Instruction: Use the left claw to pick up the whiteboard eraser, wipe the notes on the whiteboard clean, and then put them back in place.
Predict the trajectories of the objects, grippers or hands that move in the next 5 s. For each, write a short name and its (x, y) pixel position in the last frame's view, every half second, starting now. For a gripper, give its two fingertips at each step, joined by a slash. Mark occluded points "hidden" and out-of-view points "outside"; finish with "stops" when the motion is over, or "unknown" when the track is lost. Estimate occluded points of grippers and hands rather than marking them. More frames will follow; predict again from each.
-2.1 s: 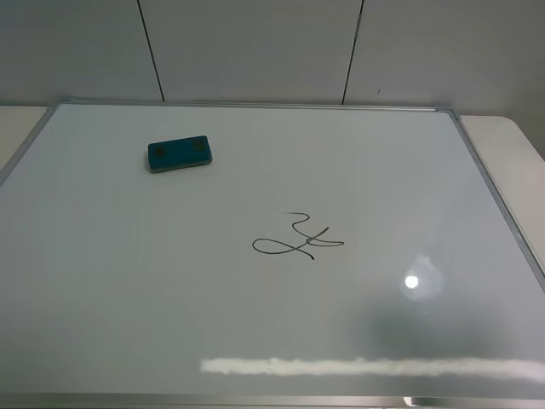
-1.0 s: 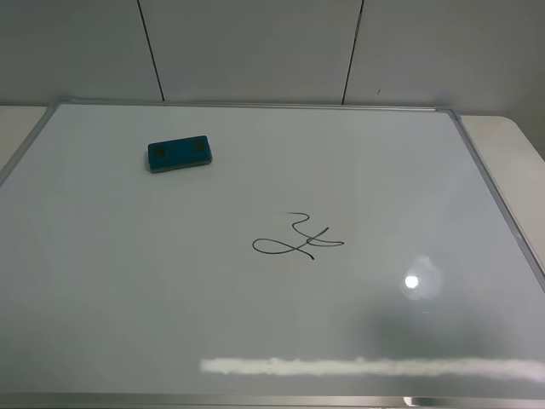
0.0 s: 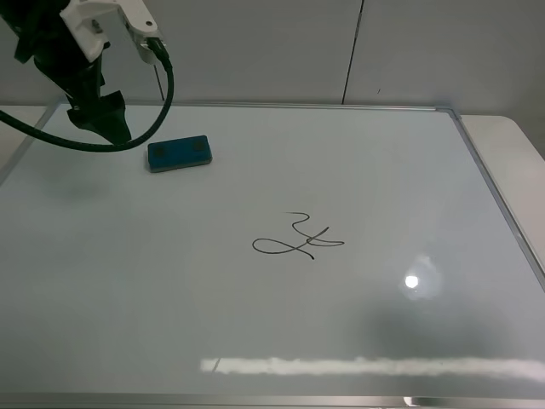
blue whiteboard eraser: (180, 153) (180, 153) (180, 153) (180, 153) (180, 153) (180, 153) (179, 153) (177, 153) (174, 151) (182, 146) (214, 143)
black robot gripper: (123, 142)/(117, 119) (169, 152)/(164, 126) (172, 158)/(169, 131) (166, 164)/(164, 135) (173, 172)/(170, 140) (178, 174)/(172, 141) (179, 175)/(174, 142) (176, 169)/(173, 143) (174, 167)/(170, 141) (185, 161)/(177, 137) (225, 156)/(204, 136)

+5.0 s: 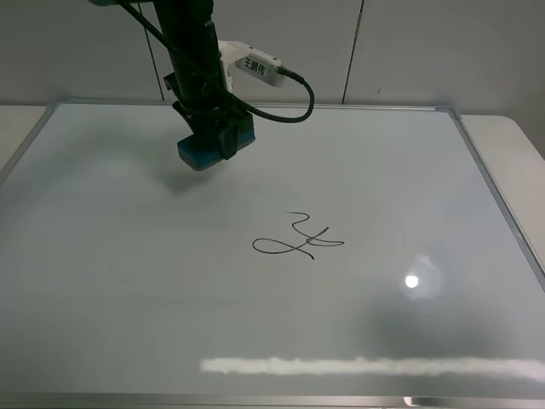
blue whiteboard eraser: (216, 142) (256, 163) (274, 220) (309, 265) (314, 268) (297, 239) (263, 206) (287, 229) (331, 263) (326, 242) (284, 196)
black robot gripper: (228, 156)/(206, 136) (272, 176)/(242, 160) (289, 235)/(260, 217) (323, 281)/(296, 259) (327, 284)/(302, 261) (306, 253)/(284, 232) (272, 221)/(251, 200) (298, 244)/(275, 222) (341, 279)/(319, 256) (335, 258)/(315, 235) (292, 211)/(272, 190)

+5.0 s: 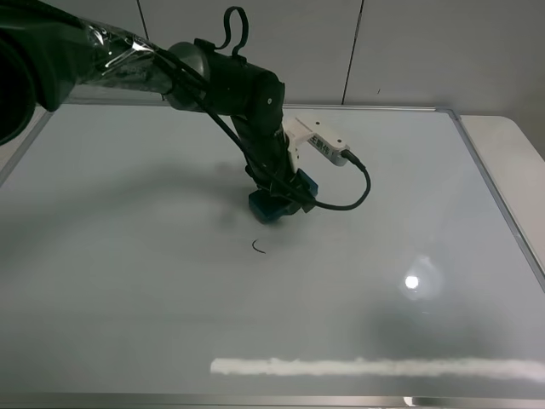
blue whiteboard eraser: (284, 196) (273, 195) (258, 211) (279, 237) (294, 243) (255, 223) (193, 199) (84, 168) (30, 192) (84, 201) (89, 200)
black robot gripper: (292, 211)/(272, 190) (282, 210)/(260, 189) (269, 226)/(245, 205) (291, 252)/(266, 230) (305, 257)/(282, 236) (265, 237)/(242, 216) (204, 212)/(181, 193) (104, 179)/(71, 165) (54, 199)/(14, 188) (104, 209)/(68, 198) (110, 208)/(74, 197)

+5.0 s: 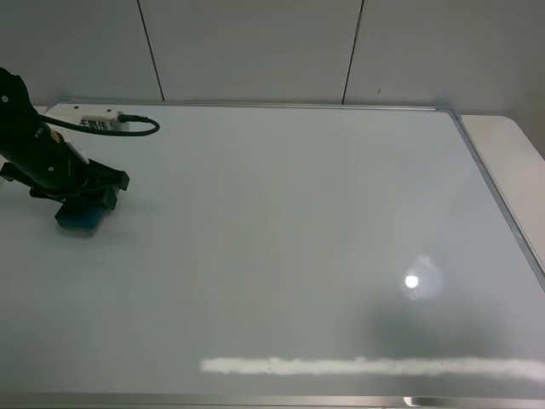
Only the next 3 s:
blue whiteboard eraser: (89, 199) (104, 209) stops
black robot gripper: (110, 208)/(74, 197) (124, 207)/(61, 203) (117, 190)/(47, 185) (90, 133)/(10, 129) outside outside outside

